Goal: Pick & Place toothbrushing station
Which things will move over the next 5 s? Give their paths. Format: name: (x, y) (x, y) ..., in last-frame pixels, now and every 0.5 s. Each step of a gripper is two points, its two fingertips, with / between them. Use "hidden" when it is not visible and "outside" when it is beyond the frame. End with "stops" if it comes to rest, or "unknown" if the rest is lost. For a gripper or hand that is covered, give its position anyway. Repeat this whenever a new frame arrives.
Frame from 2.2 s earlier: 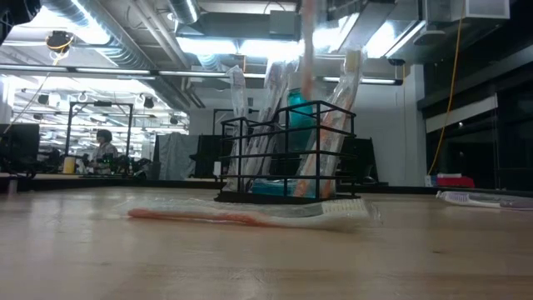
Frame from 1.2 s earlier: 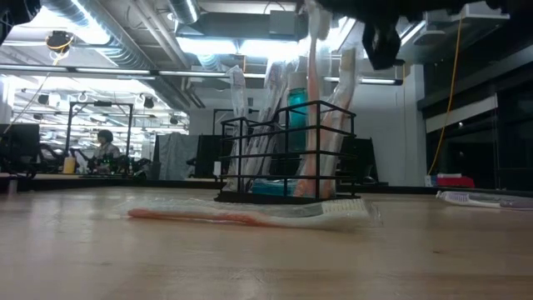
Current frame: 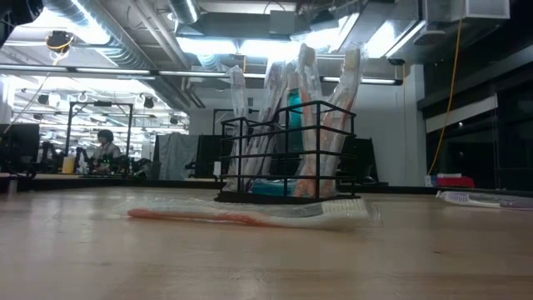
wrapped purple toothbrush: (490, 201) (490, 201) (490, 201) (488, 201) (477, 199) (466, 197) hidden hidden (240, 21) (238, 49) (237, 76)
right gripper: outside (461, 63)/(471, 60) (470, 160)/(479, 157) (447, 187)/(456, 187) (430, 194)/(433, 195) (411, 191)/(415, 191) outside outside outside outside (231, 14)/(232, 17)

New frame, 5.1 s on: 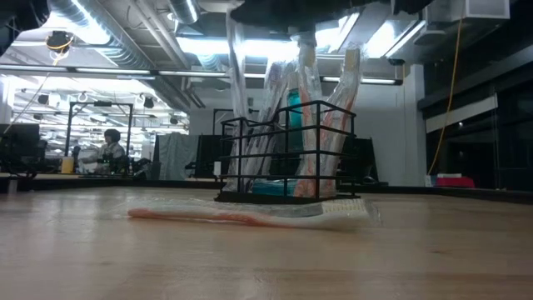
wrapped purple toothbrush: (237, 79) (238, 91) (242, 104) (238, 124) stops
wrapped orange toothbrush: (251, 215) (251, 215) (251, 215) (251, 215) (251, 215) (251, 215) (251, 215) (251, 215) (251, 215) (251, 215) (252, 171)
left gripper: outside outside outside outside outside outside outside (158, 151)/(167, 149) (143, 196)/(156, 191) (153, 201)/(159, 199) (172, 120)/(177, 117)
right gripper: (231, 14)/(232, 17) (229, 17)/(231, 21) (247, 15)/(251, 16) (272, 7)/(281, 2) outside outside outside outside outside outside outside

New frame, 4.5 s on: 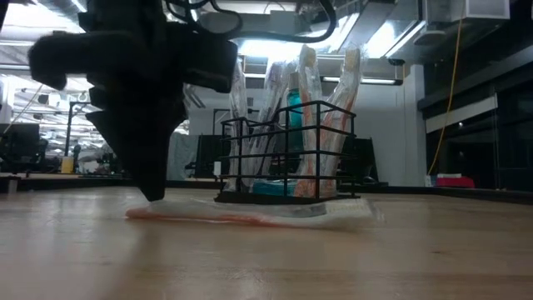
wrapped orange toothbrush: (252, 215) (252, 168) (262, 204) (265, 216) (261, 216) (255, 216) hidden hidden hidden hidden hidden
left gripper: (154, 201)/(159, 199) (174, 114)/(179, 112) outside (181, 154)/(189, 152) (189, 214)/(196, 209) (191, 225)/(196, 222) outside outside outside outside outside

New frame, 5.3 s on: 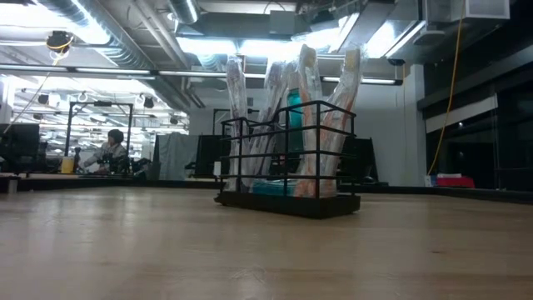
wrapped orange toothbrush: (311, 120) (311, 120) (311, 120) (311, 120) (311, 121) (303, 112) (308, 117) (309, 119) (306, 117) (308, 119) (310, 121)
wrapped orange toothbrush: hidden hidden hidden (326, 13) (326, 52) (320, 35) (331, 54) (335, 78) (330, 104) (333, 111) (334, 116)
right gripper: outside outside outside outside (326, 6)/(328, 2) outside outside (332, 19)/(334, 17) (321, 52)/(323, 47) outside outside

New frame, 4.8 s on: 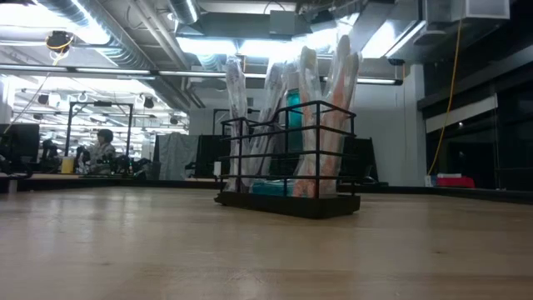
left gripper: outside outside (122, 19)/(120, 29) (121, 56)/(118, 60) (105, 96)/(103, 99) (99, 100)/(97, 103) (137, 92)/(135, 95) (168, 100)/(167, 103) (155, 92)/(153, 94) (137, 73)/(135, 76) (134, 67)/(132, 70)
right gripper: outside outside (376, 35)/(379, 30) (390, 103)/(393, 91) (389, 105)/(392, 96) (401, 99)/(403, 96) stops

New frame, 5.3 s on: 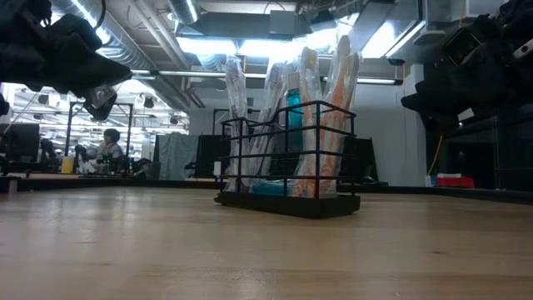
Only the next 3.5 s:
right gripper: (401, 102)/(403, 99) (401, 87)/(404, 85) (404, 59)/(407, 56) (414, 64)/(415, 60) (416, 74)/(418, 72) stops

